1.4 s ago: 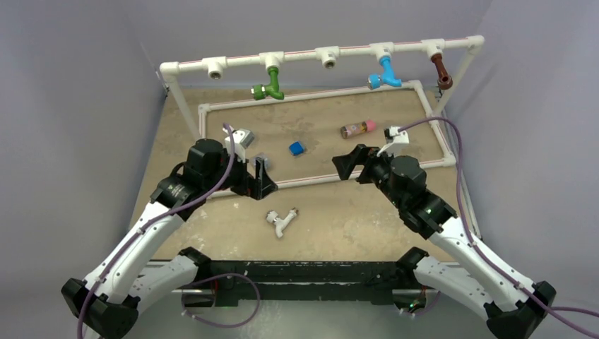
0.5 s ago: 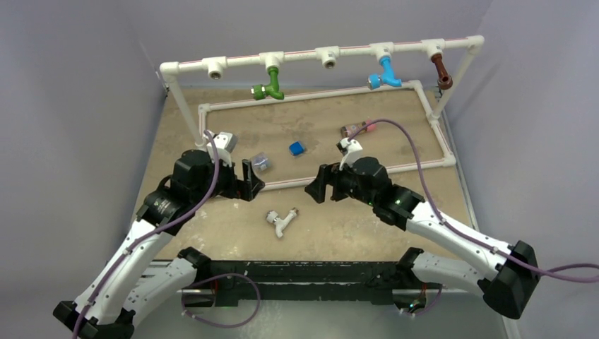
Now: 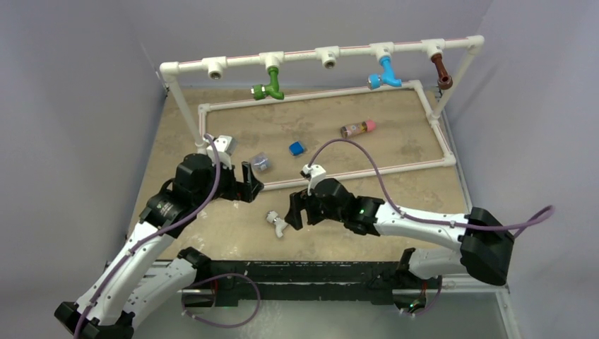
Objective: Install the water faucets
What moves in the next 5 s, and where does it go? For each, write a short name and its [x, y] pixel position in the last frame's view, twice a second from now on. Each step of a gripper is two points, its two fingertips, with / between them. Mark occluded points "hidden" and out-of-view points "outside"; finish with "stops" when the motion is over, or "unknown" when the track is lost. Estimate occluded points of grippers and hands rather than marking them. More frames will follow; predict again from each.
white faucet: [281, 222] [281, 222] [281, 222] [281, 222] [280, 220] [281, 225] [283, 242] [283, 254] [277, 255] stops
robot's left gripper: [238, 178]/[262, 184] [226, 175]/[252, 178] [211, 174]/[238, 174] [209, 174]/[237, 173] [211, 174]/[238, 173] [237, 182]/[260, 185] [264, 203]/[275, 213] [270, 225]/[271, 235] [272, 232]/[267, 241] [270, 236]/[268, 239] [270, 237]/[267, 239]
robot's right gripper: [286, 218]/[306, 208] [272, 215]/[288, 200] [269, 225]/[280, 210] [269, 225]/[275, 216] [269, 223]/[274, 215] [279, 228]/[280, 217] [281, 255]/[276, 244] [284, 266]/[277, 255] [277, 266]/[268, 255] stops

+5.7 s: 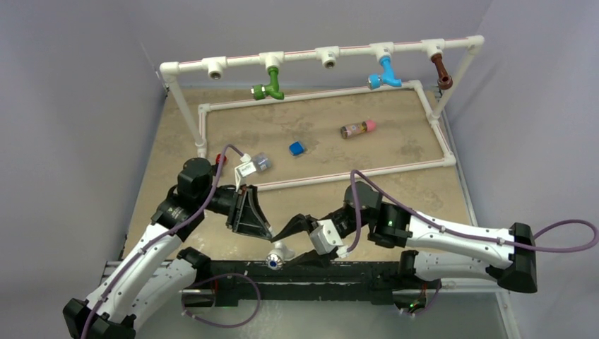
white faucet: [278, 254] [287, 237] [288, 219] [285, 213] [285, 213] [285, 214] [285, 214] [288, 208] [295, 198] [302, 187] [300, 184]
robot's left gripper: [273, 233]/[272, 235] [280, 221]/[280, 221] [274, 207]/[275, 206] [271, 203]/[272, 201] [272, 205]/[271, 202] [273, 206]/[272, 204] [273, 207]/[272, 204] [273, 207]/[271, 203] [269, 196]/[271, 190] [253, 114]/[261, 114] [227, 31]/[227, 31]
robot's right gripper: [282, 264]/[271, 241] [299, 249]/[296, 223] [303, 234]/[307, 209] [290, 225]/[296, 202] [288, 219]/[294, 200] [285, 219]/[288, 206] [285, 217]/[287, 207] [286, 213]/[287, 208] [296, 207]/[298, 201] [307, 194]/[309, 189] [304, 192]/[306, 188]

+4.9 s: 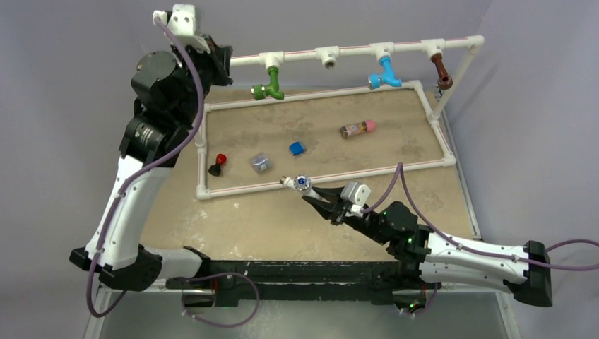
white faucet: [300, 184] [300, 183] [297, 187] [295, 191] [287, 183] [274, 167] [261, 151] [251, 151] [232, 148] [217, 146] [221, 132]
white PVC pipe frame: [322, 111] [322, 111] [322, 111] [322, 111] [322, 113] [323, 119] [323, 124] [323, 128] stops
robot's left gripper: [230, 44]/[230, 44] [206, 10]/[206, 10] [172, 18]/[172, 18] [184, 33]/[184, 33] [184, 42]/[184, 42] [189, 52]/[189, 52] [194, 70]/[194, 70] [197, 77]/[197, 77] stops
robot's right gripper: [304, 193]/[307, 188] [303, 191]/[306, 187] [300, 195]/[303, 190] [299, 200]/[301, 195] [296, 200]/[298, 196] [283, 181]/[286, 177] [262, 160]/[266, 157] [253, 162]/[258, 160] [236, 154]/[240, 151] [224, 153]/[229, 150] [227, 141]/[232, 138]

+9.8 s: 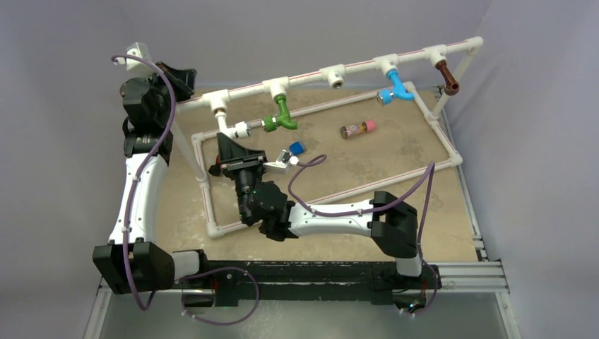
robot's right gripper: [221, 133]/[222, 135] [221, 132]/[221, 135] [220, 132]/[219, 134] [220, 131]/[219, 135] [223, 122]/[220, 129] [228, 115]/[223, 126] [227, 120]/[223, 132] [233, 130]/[233, 139] [245, 136]/[246, 142] [245, 151]/[255, 149] [245, 168]/[267, 144]

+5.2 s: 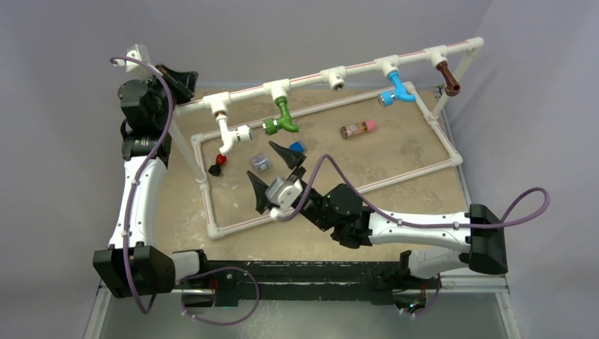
white faucet: [231, 134] [231, 134] [231, 134] [231, 134] [231, 134] [231, 135] [229, 136] [225, 137] [222, 138] [218, 137] [217, 135]
robot's right gripper: [248, 170]/[268, 142] [239, 157]/[244, 142] [225, 150]/[226, 136] [224, 143]/[224, 130] [225, 137]/[225, 134] [224, 137]/[226, 134] [223, 137]/[229, 133] [223, 136]/[230, 133] [222, 136]/[229, 135] [222, 135]/[226, 137] [223, 134]/[224, 137]

